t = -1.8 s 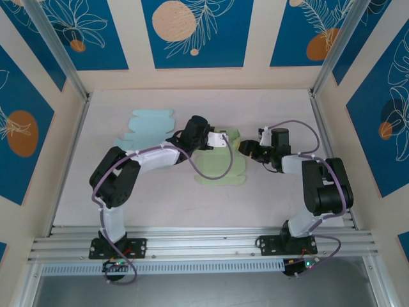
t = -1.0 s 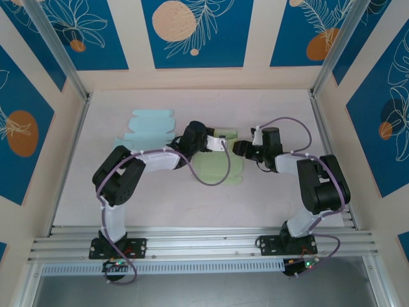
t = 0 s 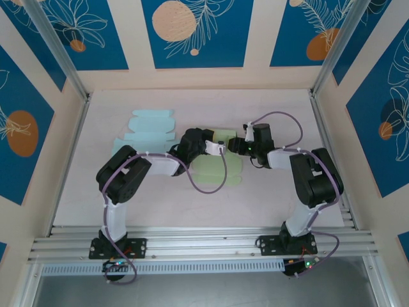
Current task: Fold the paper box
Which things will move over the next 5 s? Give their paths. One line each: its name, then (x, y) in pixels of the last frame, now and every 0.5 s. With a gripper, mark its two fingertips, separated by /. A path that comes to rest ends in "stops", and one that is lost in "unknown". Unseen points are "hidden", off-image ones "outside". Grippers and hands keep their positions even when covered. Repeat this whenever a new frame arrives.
green paper box: (216, 157) (217, 156) (217, 155) (219, 159) (220, 162) stops
robot's left gripper: (214, 133)/(214, 133) (214, 131)/(214, 132) (196, 97)/(215, 115) (161, 130)/(184, 131) (168, 132)/(188, 134) (176, 139)/(193, 140) (184, 145)/(196, 146) (191, 147)/(197, 147) (193, 151)/(197, 150) (195, 151)/(204, 151) (194, 152)/(200, 154)

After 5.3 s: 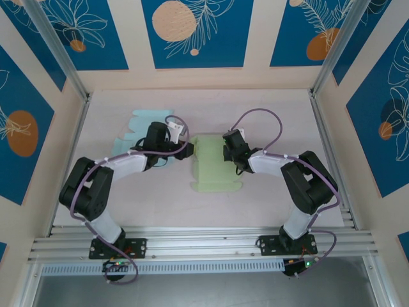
green paper box: (217, 162) (215, 161) (213, 161) (212, 161) (211, 161) (211, 162) (210, 160) (209, 158) (207, 155) (206, 151) (204, 147)
robot's left gripper: (190, 146)/(195, 148) (197, 143)/(199, 143) (193, 138)/(199, 138) (174, 149)/(183, 150) (178, 140)/(192, 146) (185, 143)/(196, 147) (192, 147)/(199, 149) (193, 141)/(197, 142) (193, 131)/(195, 131) (196, 126)/(196, 126) (198, 121)/(198, 121)

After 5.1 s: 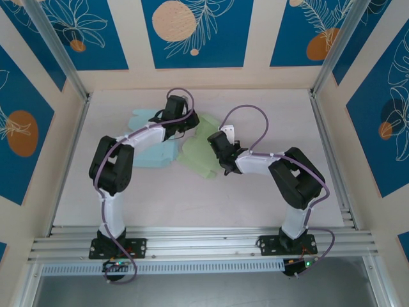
green paper box: (204, 146) (203, 151) (203, 155) (202, 160) (202, 161) (201, 163) (201, 162) (199, 161) (198, 160) (197, 161) (195, 164)
robot's left gripper: (198, 120)/(198, 120) (196, 130)/(198, 129) (195, 137)/(203, 138) (187, 145)/(194, 149) (184, 145)/(190, 150) (171, 146)/(179, 152) (178, 151)/(184, 154) (183, 146)/(184, 146) (183, 145)/(183, 145) (181, 142)/(184, 142) (180, 142)/(181, 142)
robot's right gripper: (227, 143)/(229, 143) (227, 143)/(228, 143) (223, 145)/(224, 145) (219, 147)/(221, 147) (219, 147)/(221, 147) (219, 148)/(220, 147) (218, 148)/(219, 148) (218, 149)/(220, 148) (217, 147)/(219, 147) (216, 150)/(217, 150) (213, 152)/(215, 152)

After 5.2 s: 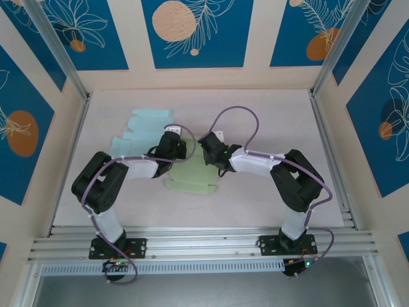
green paper box: (194, 165) (199, 170) (205, 168) (206, 168) (206, 167) (206, 166) (205, 164) (204, 164) (203, 165) (207, 169) (209, 172)
robot's left gripper: (179, 143)/(180, 143) (181, 151)/(182, 151) (181, 151)/(182, 151) (182, 156)/(188, 156) (183, 159)/(184, 159) (181, 165)/(184, 165) (186, 161)/(188, 161) (187, 157)/(188, 157) (185, 155)/(188, 155) (174, 153)/(185, 151) (163, 151)/(177, 147)
robot's right gripper: (214, 152)/(215, 152) (217, 158)/(221, 157) (220, 155)/(221, 155) (221, 156)/(222, 156) (220, 157)/(221, 157) (221, 164)/(222, 164) (224, 160)/(225, 160) (224, 161)/(228, 161) (223, 160)/(225, 160) (223, 165)/(225, 164) (222, 166)/(231, 162)

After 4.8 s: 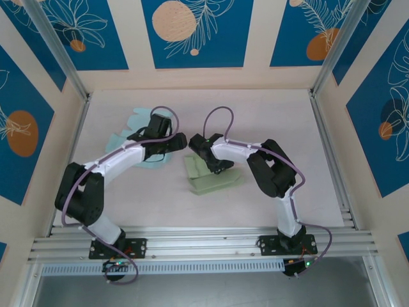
green paper box: (211, 173) (207, 171) (207, 171) (207, 171) (208, 169) (212, 165) (216, 161) (219, 158) (218, 157) (217, 149) (215, 146)
robot's left gripper: (168, 145)/(183, 142) (164, 146)/(177, 146) (172, 143)/(183, 145) (173, 147)/(181, 149) (173, 154)/(180, 156) (176, 161)/(183, 163) (190, 174)/(197, 174) (193, 174)/(202, 175) (195, 147)/(205, 152) (196, 152)/(201, 154) (194, 157)/(195, 157)
robot's right gripper: (223, 167)/(229, 164) (217, 164)/(228, 159) (212, 147)/(227, 141) (243, 185)/(252, 184) (237, 208)/(245, 209) (226, 197)/(234, 198) (229, 163)/(236, 165) (241, 146)/(249, 148) (254, 169)/(266, 174) (240, 188)/(255, 192) (233, 167)/(247, 170)

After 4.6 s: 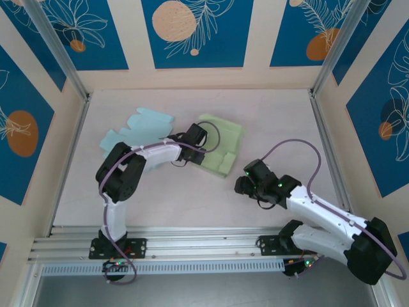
green paper box: (216, 146) (214, 146) (213, 145) (212, 144) (212, 144) (215, 145) (212, 146) (208, 147) (206, 146) (206, 148) (206, 150)
robot's left gripper: (196, 155)/(198, 155) (194, 157)/(195, 157) (192, 158)/(194, 158) (192, 158)/(193, 158) (192, 158)/(193, 158) (194, 159)/(195, 159) (189, 159)/(190, 159) (187, 160)/(188, 160) stops
robot's right gripper: (240, 186)/(255, 190) (232, 160)/(246, 164) (227, 158)/(236, 160) (224, 155)/(232, 155) (226, 161)/(233, 161) (232, 162)/(235, 162) (228, 162)/(230, 162) (225, 164)/(232, 163) (220, 166)/(230, 164) (220, 168)/(227, 167) (223, 168)/(225, 168)

